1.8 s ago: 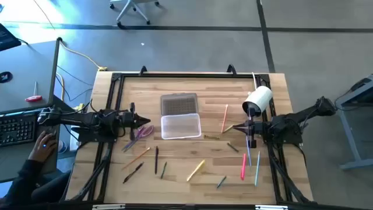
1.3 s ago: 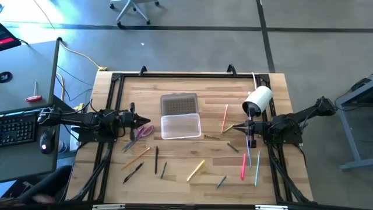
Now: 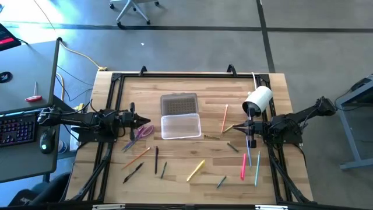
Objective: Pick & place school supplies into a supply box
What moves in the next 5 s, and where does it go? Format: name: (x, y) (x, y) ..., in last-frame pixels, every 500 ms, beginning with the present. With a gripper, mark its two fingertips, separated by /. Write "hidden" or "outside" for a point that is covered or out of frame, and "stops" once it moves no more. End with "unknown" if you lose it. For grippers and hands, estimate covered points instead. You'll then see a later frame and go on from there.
robot's left gripper: (150, 121)/(151, 123) (150, 121)/(151, 123) (150, 121)/(151, 123) (150, 121)/(151, 123) (150, 121)/(151, 122) (150, 125)/(150, 126) (149, 127)/(149, 128) (147, 129)/(148, 132) (151, 128)/(152, 131) (150, 128)/(152, 131) (149, 131)/(151, 134)
robot's right gripper: (233, 128)/(233, 128) (233, 128)/(233, 128) (233, 128)/(233, 128) (233, 128)/(233, 128) (233, 128)/(233, 128) (233, 128)/(233, 128) (233, 128)/(233, 128) (233, 128)/(233, 128) (232, 126)/(232, 126) (236, 117)/(236, 117) (219, 129)/(219, 129)

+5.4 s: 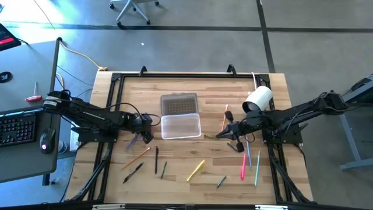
purple scissors: (139, 136) (141, 129) (160, 122) (180, 124) (179, 126) stops
robot's left gripper: (148, 129)/(150, 131) (155, 125)/(155, 125) (176, 123)/(176, 124) (195, 121)/(195, 122) (194, 122)/(195, 123) (193, 123)/(195, 127) (187, 116)/(187, 117) (184, 118)/(184, 119) (184, 122)/(184, 122) (188, 122)/(188, 122) (179, 111)/(179, 114)
robot's right gripper: (216, 137)/(216, 137) (215, 132)/(215, 132) (214, 130)/(214, 130) (214, 128)/(214, 128) (214, 128)/(214, 128) (214, 128)/(214, 128) (214, 128)/(214, 128) (214, 129)/(214, 129) (214, 129)/(214, 129) (214, 129)/(214, 129) (211, 131)/(211, 126)

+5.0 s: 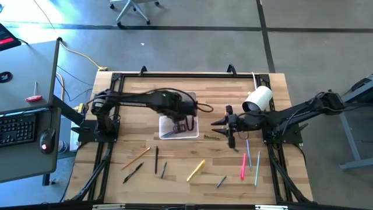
olive green crayon: (212, 137) (212, 137) (212, 137) (212, 137) (212, 136) (204, 134) (191, 132) (181, 133) stops
robot's left gripper: (179, 111)/(179, 114) (148, 96)/(149, 97) (162, 109)/(163, 113) (165, 113)/(166, 116) stops
robot's right gripper: (211, 131)/(211, 126) (206, 139)/(206, 133) (210, 140)/(211, 135) (210, 139)/(211, 134) (210, 137)/(212, 133) (206, 138)/(206, 138) (189, 132)/(189, 132) (177, 133)/(177, 132) (180, 137)/(180, 132) (210, 131)/(210, 127) (225, 135)/(225, 131)

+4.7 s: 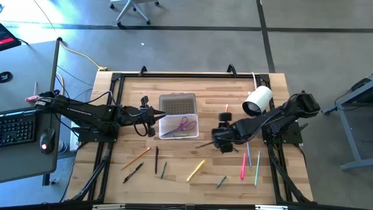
yellow crayon: hidden hidden (228, 128) (228, 128) (213, 128) (188, 131) hidden hidden (185, 134) stops
robot's right gripper: (219, 133)/(219, 128) (225, 138)/(225, 134) (226, 132)/(226, 128) (225, 132)/(225, 131) (211, 132)/(211, 131) (180, 131)/(180, 131) (180, 134)/(180, 133) (185, 129)/(185, 125) (216, 125)/(215, 121) (219, 130)/(217, 126) (216, 131)/(215, 129)

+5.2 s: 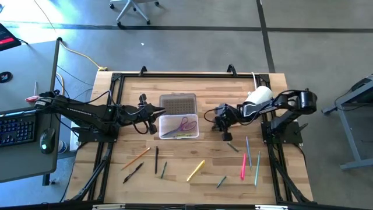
orange pencil: hidden (218, 127) (217, 130) (218, 132) (218, 137) (216, 138) (202, 135) (183, 130) (173, 127) stops
robot's left gripper: (165, 108)/(166, 112) (165, 109)/(166, 112) (165, 109)/(166, 112) (165, 109)/(166, 112) (165, 109)/(167, 112) (165, 109)/(166, 112) (166, 108)/(167, 112) (166, 107)/(168, 110) (167, 108)/(168, 111) (164, 110)/(165, 114) (146, 142)/(146, 145)
robot's right gripper: (212, 133)/(212, 133) (208, 134)/(208, 133) (209, 135)/(209, 132) (214, 134)/(214, 132) (208, 135)/(208, 132) (206, 134)/(206, 133) (194, 129)/(194, 129) (166, 132)/(166, 132) (161, 131)/(161, 129) (169, 131)/(168, 127) (186, 142)/(185, 138)

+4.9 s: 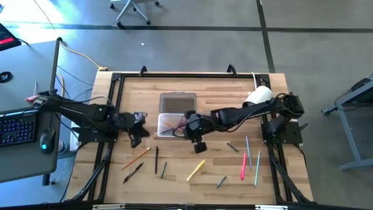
orange pencil: (136, 159) (136, 159) (136, 159) (141, 154) (145, 151) hidden hidden hidden (149, 145) stops
robot's left gripper: (149, 135)/(149, 138) (143, 149)/(144, 152) (146, 149)/(147, 152) (152, 147)/(152, 148) (158, 146)/(158, 147) (163, 145)/(163, 146) (152, 139)/(154, 144) (153, 140)/(155, 143) stops

